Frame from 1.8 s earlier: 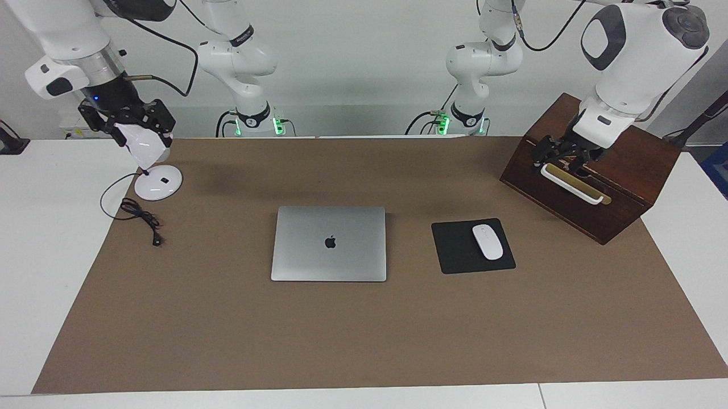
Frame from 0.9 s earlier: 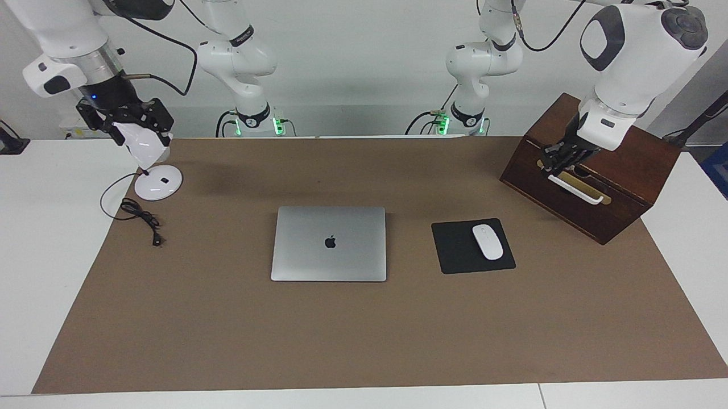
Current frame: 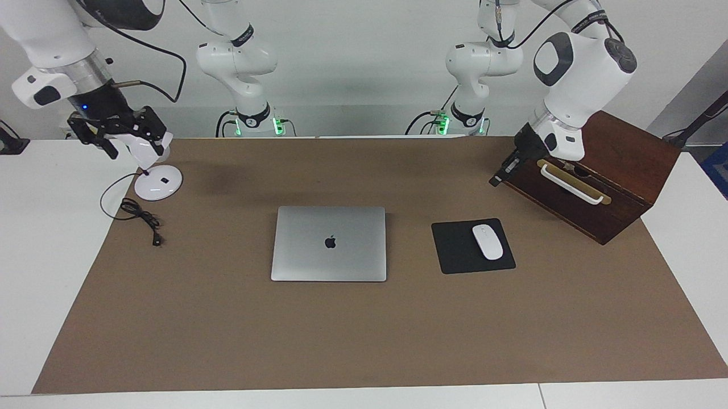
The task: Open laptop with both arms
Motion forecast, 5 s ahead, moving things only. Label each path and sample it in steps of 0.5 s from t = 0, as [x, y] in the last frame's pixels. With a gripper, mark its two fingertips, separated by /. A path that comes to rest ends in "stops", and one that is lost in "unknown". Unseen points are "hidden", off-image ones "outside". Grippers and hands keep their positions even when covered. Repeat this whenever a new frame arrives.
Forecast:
robot's left gripper: [495, 183]/[495, 183] [460, 205]/[460, 204] [449, 210]/[449, 210] [417, 220]/[417, 220] [399, 220]/[398, 219] [387, 217]/[387, 217] [378, 218]/[378, 218] stops
robot's right gripper: [115, 155]/[158, 152] [174, 209]/[207, 211] [241, 215]/[262, 220] [281, 203]/[294, 211] [282, 195]/[294, 204] [310, 189]/[322, 198] [318, 193]/[329, 201] [316, 198]/[326, 207] [316, 203]/[327, 213] [323, 202]/[334, 212] [324, 202]/[335, 212]

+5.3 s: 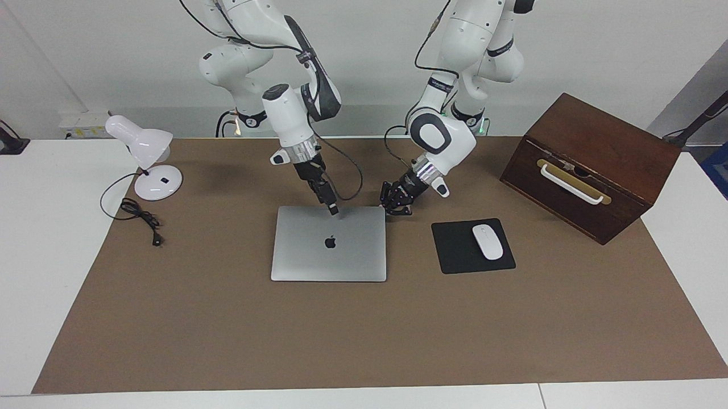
robot's right gripper: [324, 203]/[335, 213] [322, 211]/[332, 221] [323, 212]/[333, 222] [327, 217]/[337, 227] [330, 222]/[340, 231] [323, 234]/[334, 243] [312, 244]/[324, 255] [303, 252]/[315, 263] [295, 256]/[307, 268] stops

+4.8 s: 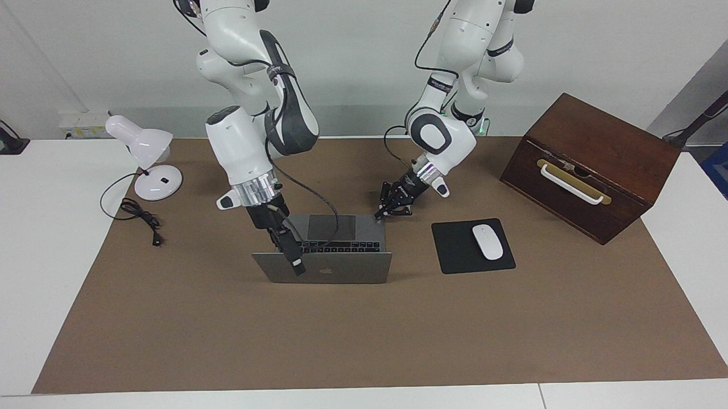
robot's left gripper: [377, 219]/[377, 219] [379, 221]/[378, 221] [381, 226]/[381, 226] [399, 238]/[399, 238] [423, 250]/[422, 250] [449, 254]/[448, 254] [506, 247]/[506, 247] [525, 201]/[525, 201] [539, 163]/[540, 162] [529, 168]/[544, 164] [528, 169]/[555, 162]
robot's right gripper: [289, 260]/[301, 272] [297, 257]/[310, 268] [294, 231]/[307, 241] [245, 222]/[269, 228] [180, 198]/[216, 200] [159, 165]/[201, 163] [144, 151]/[188, 149] [132, 144]/[176, 143] [129, 141]/[173, 141] stops

